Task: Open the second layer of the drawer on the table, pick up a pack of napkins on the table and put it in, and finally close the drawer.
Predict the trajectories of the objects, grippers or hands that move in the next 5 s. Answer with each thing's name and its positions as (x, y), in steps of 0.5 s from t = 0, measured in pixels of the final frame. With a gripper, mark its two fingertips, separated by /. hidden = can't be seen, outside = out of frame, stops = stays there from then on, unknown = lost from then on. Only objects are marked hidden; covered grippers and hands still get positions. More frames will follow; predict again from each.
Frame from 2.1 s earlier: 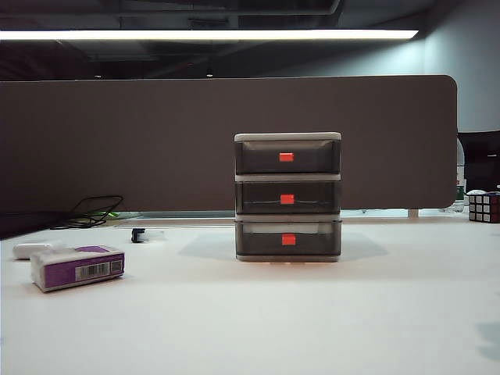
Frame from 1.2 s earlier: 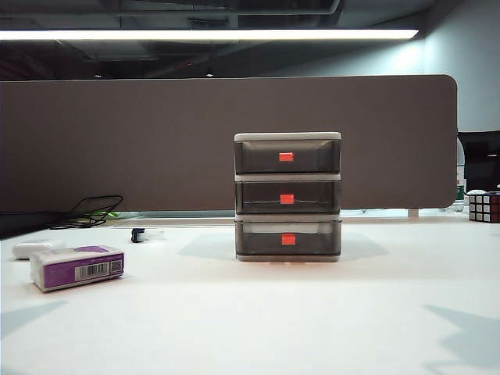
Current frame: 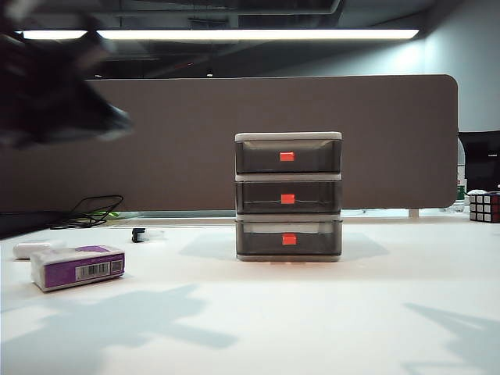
robot's left gripper: (133, 123)/(136, 122) (242, 134)/(245, 132) (274, 181)/(284, 179) (295, 197)/(308, 195) (283, 182)/(296, 180) (273, 194)/(301, 193) (272, 202)/(300, 199) (270, 197)/(297, 194) (273, 197)/(301, 192) (278, 187)/(305, 183) (274, 201)/(301, 198)
robot's right gripper: outside outside (488, 78)/(488, 78) (386, 87)/(386, 87) (376, 83)/(376, 83) stops

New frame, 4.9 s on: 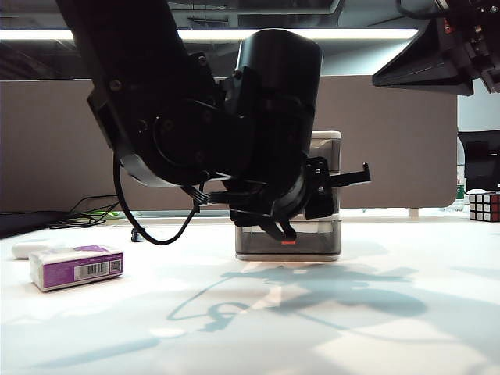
translucent drawer with red handle: (287, 197) (288, 197) (289, 197) (290, 197) (289, 197) (287, 197) (286, 198) (288, 200) (297, 203) stops
robot's left gripper: (274, 201)/(302, 197) (282, 198)/(302, 195) (289, 196)/(293, 196) (289, 197)/(293, 197) (289, 198)/(293, 197) (283, 200)/(287, 199) (294, 208)/(298, 207) (284, 204)/(288, 204) (303, 207)/(308, 207) (267, 218)/(310, 217) (86, 174)/(120, 181)
robot's right gripper: (374, 82)/(374, 82) (375, 83)/(375, 83) (368, 84)/(368, 84) (349, 122)/(349, 122) (318, 145)/(318, 145) (309, 147)/(309, 147) (310, 149)/(310, 149) (310, 149)/(310, 149) (309, 149)/(309, 149) (309, 149)/(309, 149) (305, 147)/(305, 147)

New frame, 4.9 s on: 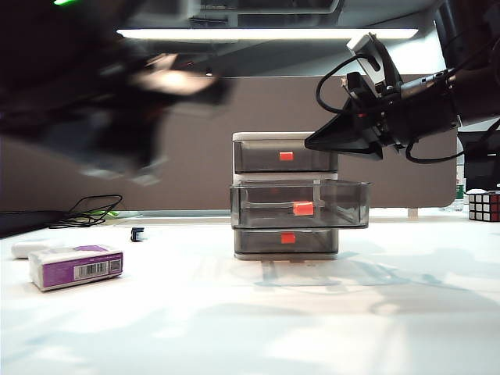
purple napkin pack: (77, 268) (77, 268) (77, 268) (77, 268) (77, 268) (79, 264) (121, 191) (191, 120) (266, 147) (293, 176) (292, 196)
robot's left gripper: (130, 164)/(165, 169) (30, 185)/(47, 186) (12, 207)/(57, 219) (63, 255)/(98, 268) (76, 259)/(111, 269) (81, 267)/(97, 274) (100, 222)/(115, 227) (196, 117)/(209, 117) (280, 149)/(296, 150) (298, 161)/(315, 162) (296, 157)/(322, 159)
robot's right gripper: (307, 147)/(307, 147) (304, 147)/(304, 147) (302, 146)/(302, 146) (301, 147)/(301, 147) (301, 148)/(301, 148) (301, 148)/(301, 148) (301, 148)/(301, 148) (301, 148)/(301, 148) (303, 142)/(303, 142) (310, 119)/(310, 119) (310, 119)/(310, 119)

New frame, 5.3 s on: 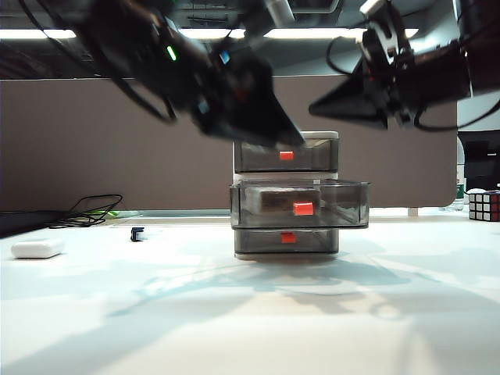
translucent drawer with red handle: (299, 204) (299, 204) (299, 204) (290, 203) (284, 201) (283, 199) stops
robot's left gripper: (278, 145)/(304, 145) (267, 144)/(268, 144) (278, 216)/(279, 215) (280, 214)/(282, 213) (273, 205)/(275, 205) (271, 185)/(274, 185) (272, 197)/(274, 197) (270, 194)/(273, 194) (266, 201)/(268, 202) (225, 110)/(227, 110) (58, 52)/(61, 51)
robot's right gripper: (309, 113)/(309, 113) (296, 75)/(296, 75) (281, 111)/(281, 111) (283, 127)/(283, 127) (289, 134)/(289, 134) (293, 138)/(293, 138) (292, 138)/(292, 138) (292, 139)/(292, 139) (292, 139)/(292, 139) (320, 53)/(320, 53) (409, 5)/(409, 5)

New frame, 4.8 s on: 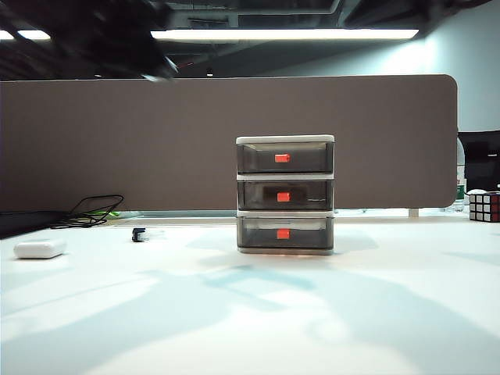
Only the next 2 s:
robot's left gripper: (170, 73)/(173, 74) outside outside outside outside
robot's right gripper: (346, 23)/(346, 23) (471, 62)/(471, 62) outside outside outside

